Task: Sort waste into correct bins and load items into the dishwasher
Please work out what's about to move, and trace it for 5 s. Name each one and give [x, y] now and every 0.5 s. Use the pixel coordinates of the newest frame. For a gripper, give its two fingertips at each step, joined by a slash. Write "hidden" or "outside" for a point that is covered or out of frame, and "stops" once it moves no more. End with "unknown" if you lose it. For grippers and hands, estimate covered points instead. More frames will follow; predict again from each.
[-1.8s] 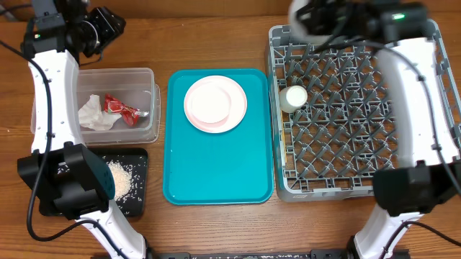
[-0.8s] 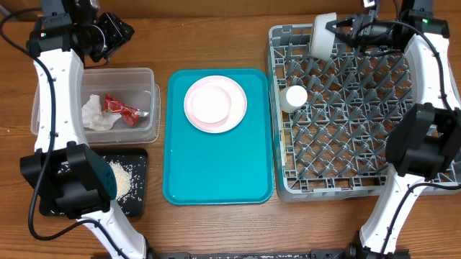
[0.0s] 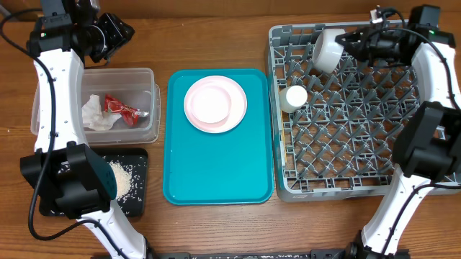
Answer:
grey bowl: [328, 50] [336, 64] stops
pink bowl: [212, 103] [212, 103] [212, 103] [212, 103] [212, 103] [212, 103] [212, 103] [212, 103] [212, 103] [212, 103] [245, 73]
robot's left gripper: [123, 40]/[133, 31] [124, 43]/[134, 33] [136, 41]/[146, 33] [183, 51]/[198, 47] [156, 47]/[175, 43] [102, 44]/[126, 32] [93, 46]/[118, 31] stops
robot's right gripper: [338, 41]/[338, 43] [362, 41]/[363, 48] [378, 36]/[382, 41] [301, 49]/[308, 49] [230, 73]/[240, 68] [188, 107]/[201, 95] [191, 119]/[203, 104] [195, 119]/[203, 109] [201, 125]/[204, 121] [204, 122]/[205, 122] [215, 86]/[215, 86]

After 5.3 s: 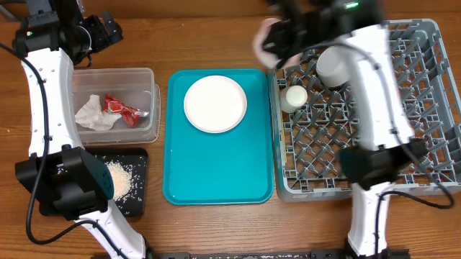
pink bowl: [277, 44] [341, 39] [406, 34] [424, 32] [435, 51] [404, 64] [373, 90] [348, 114] [343, 116] [338, 118] [338, 122]
robot's right gripper: [267, 52]/[268, 52] [364, 31]/[364, 31] [413, 22]/[413, 22] [434, 17]/[434, 17] [452, 34]/[452, 34] [392, 47]/[392, 47] [364, 79]/[364, 80] [330, 104]/[331, 104] [340, 110]/[340, 110] [339, 113]/[339, 113] [336, 112]/[336, 112]

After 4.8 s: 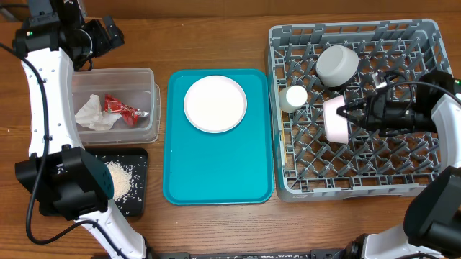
pink bowl: [336, 119] [341, 126] [346, 133] [351, 140] stops
robot's left gripper: [93, 53]/[123, 35] [93, 53]/[123, 35] [93, 53]/[123, 35] [93, 53]/[123, 35] [93, 53]/[123, 35] [90, 46]/[121, 29] [98, 50]/[118, 36] [138, 59]/[150, 54] [144, 45]/[172, 37] [93, 31]/[125, 13] [82, 37]/[112, 17]
robot's right gripper: [338, 113]/[338, 113] [335, 107]/[335, 107] [352, 114]/[353, 115] [374, 123]/[382, 131] [426, 76]/[447, 88] [441, 54]/outside [442, 54]/outside [442, 54]/outside [443, 52]/outside [449, 34]/outside [300, 35]/[319, 40]

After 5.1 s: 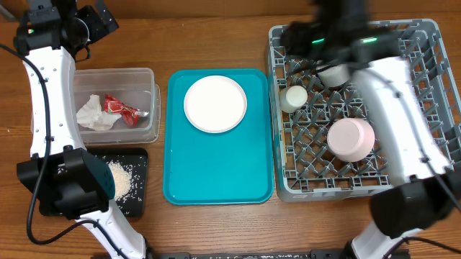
pale pink plate: [215, 104] [215, 104] [215, 104] [215, 104] [216, 104] [217, 105] [218, 105] [217, 105] [215, 107] [208, 117] [223, 97]
robot's right gripper: [277, 46]/[293, 47] [250, 70]/[261, 68] [246, 80]/[257, 78] [243, 95]/[257, 92] [241, 104]/[255, 101] [231, 114]/[244, 110] [230, 104]/[244, 97] [227, 100]/[245, 89] [227, 108]/[246, 96] [233, 120]/[241, 115] [235, 114]/[235, 114]

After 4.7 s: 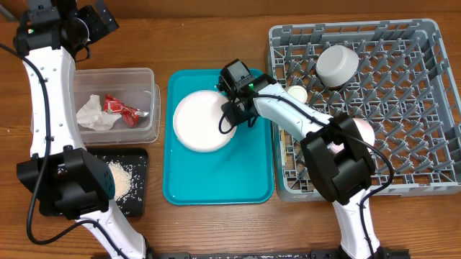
pale pink plate: [205, 121] [236, 81] [281, 63] [329, 77] [343, 81] [349, 76] [341, 77] [334, 71] [329, 72] [326, 76] [327, 78]
robot's right gripper: [235, 118]/[236, 117] [245, 95]/[245, 94] [325, 38]/[326, 38] [370, 60]/[370, 60] [382, 69]/[382, 69] [386, 51]/[386, 51] [368, 58]/[369, 58] [355, 56]/[355, 56] [366, 39]/[366, 39] [351, 52]/[351, 52] [345, 56]/[347, 55]

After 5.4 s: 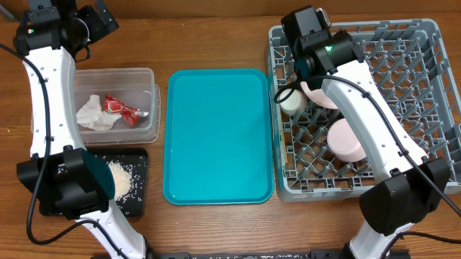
pale pink plate: [329, 78] [334, 77] [335, 77] [335, 77] [336, 75] [363, 58] [403, 44] [411, 60] [403, 70] [398, 79] [396, 84]
robot's right gripper: [344, 57]/[348, 54] [351, 70]/[371, 67] [379, 74]/[390, 79] [361, 93]/[372, 99] [361, 93]/[364, 96] [402, 60]/[403, 60] [445, 39]/[445, 39] [451, 40]/[451, 40] [432, 46]/[432, 46] [426, 53]/[426, 52] [426, 66]/[427, 65]

